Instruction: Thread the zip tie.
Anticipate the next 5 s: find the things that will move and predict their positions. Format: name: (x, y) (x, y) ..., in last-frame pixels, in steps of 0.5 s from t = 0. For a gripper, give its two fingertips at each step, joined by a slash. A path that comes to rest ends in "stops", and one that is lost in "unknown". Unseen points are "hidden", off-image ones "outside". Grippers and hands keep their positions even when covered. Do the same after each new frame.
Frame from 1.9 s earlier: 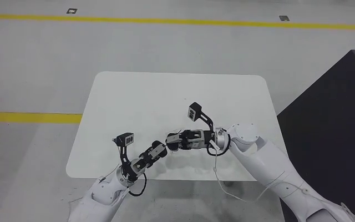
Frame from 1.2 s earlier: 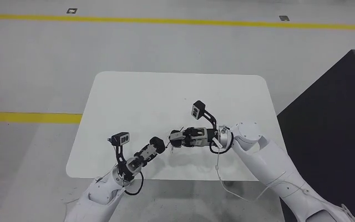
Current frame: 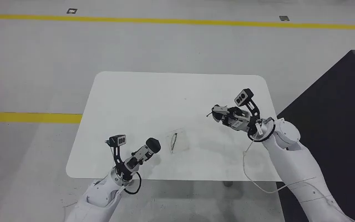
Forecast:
black zip tie: (216, 110) (217, 110) (217, 110) (217, 110) (218, 109) (222, 104) (226, 102) stops
left gripper: (155, 142)/(158, 145) (157, 140)/(159, 144) (180, 142)/(183, 158) (182, 128)/(197, 141) (178, 124)/(196, 135) (167, 133)/(192, 137) (167, 137)/(192, 140) (173, 137)/(199, 139) (171, 138)/(193, 140) (169, 139)/(186, 142) (169, 140)/(184, 143)
right gripper: (212, 109)/(212, 112) (213, 109)/(213, 112) (213, 109)/(213, 112) (213, 109)/(213, 112) (214, 108)/(214, 110) (219, 102)/(219, 105) (223, 100)/(223, 103) stops

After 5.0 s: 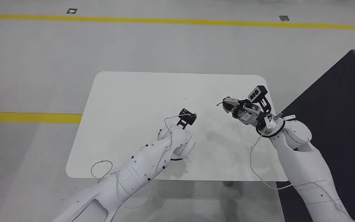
left gripper: (169, 140)/(184, 143) (170, 141)/(183, 144) (169, 141)/(181, 143) (169, 140)/(181, 143) (169, 140)/(181, 143) (168, 140)/(181, 143) (168, 140)/(180, 143) (169, 141)/(180, 143) (170, 141)/(180, 143) (172, 142)/(177, 143) (173, 142)/(175, 142)

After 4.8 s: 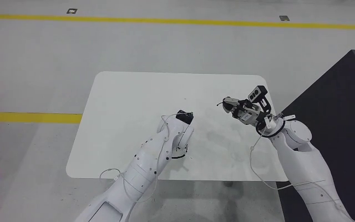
black zip tie: (226, 102) (226, 102) (226, 102) (228, 102) (230, 108) (232, 107) (230, 109) (231, 110) (231, 111) (229, 114) (224, 123)
black zip tie: hidden hidden hidden hidden hidden (184, 118) (181, 117) hidden hidden hidden (206, 138)
left gripper: (173, 142)/(175, 143) (173, 142)/(176, 142) (174, 140)/(176, 140) (176, 133)/(178, 134) (172, 122)/(174, 123) (179, 118)/(181, 120) (179, 117)/(180, 120) (195, 138)/(196, 140) (209, 153)/(210, 156) (212, 152)/(212, 154) (210, 140)/(209, 143)
right gripper: (223, 100)/(223, 103) (223, 100)/(223, 103) (223, 100)/(223, 103) (224, 100)/(224, 103) (227, 106)/(227, 108) (229, 105)/(229, 107) (227, 107)/(227, 109) (228, 108)/(228, 111) (229, 109)/(229, 112) (226, 113)/(226, 115) (221, 121)/(221, 124)

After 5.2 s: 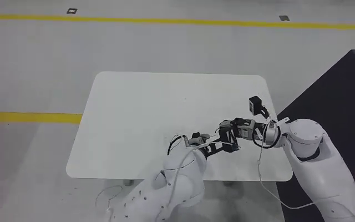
black zip tie: (222, 126) (223, 126) (222, 127) (222, 127) (222, 127) (225, 137) (229, 143) (233, 150) (220, 120) (193, 121) (192, 128)
left gripper: (209, 136)/(207, 138) (208, 136)/(207, 138) (208, 135)/(207, 137) (207, 133)/(206, 135) (206, 134)/(205, 137) (181, 132)/(182, 134) (181, 134)/(182, 136) stops
right gripper: (220, 124)/(220, 127) (220, 125)/(220, 128) (220, 125)/(220, 128) (219, 125)/(219, 128) (219, 125)/(219, 128) (219, 137)/(220, 139) (223, 143)/(224, 146) (227, 150)/(228, 152) (214, 118)/(215, 121) (186, 121)/(187, 124) (186, 128)/(187, 131)

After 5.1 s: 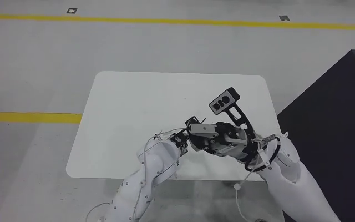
black zip tie: (193, 128) (197, 143) (204, 119) (206, 119) (194, 130) (199, 134) (201, 135) (210, 133) (229, 126) (238, 117) (248, 108)
left gripper: (181, 137)/(182, 139) (181, 137)/(182, 139) (181, 137)/(182, 139) (181, 137)/(182, 139) (181, 137)/(182, 139) (181, 137)/(182, 139) (181, 137)/(182, 139) (181, 137)/(182, 139) (180, 134)/(182, 137) (179, 129)/(181, 131) (178, 124)/(180, 125)
right gripper: (187, 128)/(189, 132) (192, 142)/(192, 145) (199, 113)/(199, 117) (201, 115)/(201, 119) (186, 132)/(186, 135) (193, 132)/(193, 135) (196, 132)/(196, 135) (205, 130)/(206, 133) (223, 124)/(224, 127) (234, 115)/(234, 118) (245, 105)/(245, 108)

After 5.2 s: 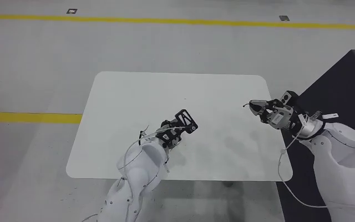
black zip tie: (252, 104) (249, 107) (245, 111) (244, 113) (242, 114) stops
black zip tie: hidden hidden (168, 93) (172, 95) (167, 91) (167, 94) (167, 99) (164, 95) (169, 128) (166, 127) (163, 127)
left gripper: (177, 122)/(179, 123) (171, 110)/(173, 110) (165, 98)/(166, 97) (168, 96)/(169, 93) (165, 90)/(165, 90) (165, 92)/(166, 93) (165, 97)/(165, 98) (162, 92)/(163, 94) (170, 127)/(169, 129) (167, 126)/(166, 128) (164, 126)/(164, 128)
right gripper: (250, 102)/(249, 104) (246, 105)/(246, 108) (243, 109)/(243, 112) (241, 111)/(241, 113) (240, 112)/(240, 115) stops

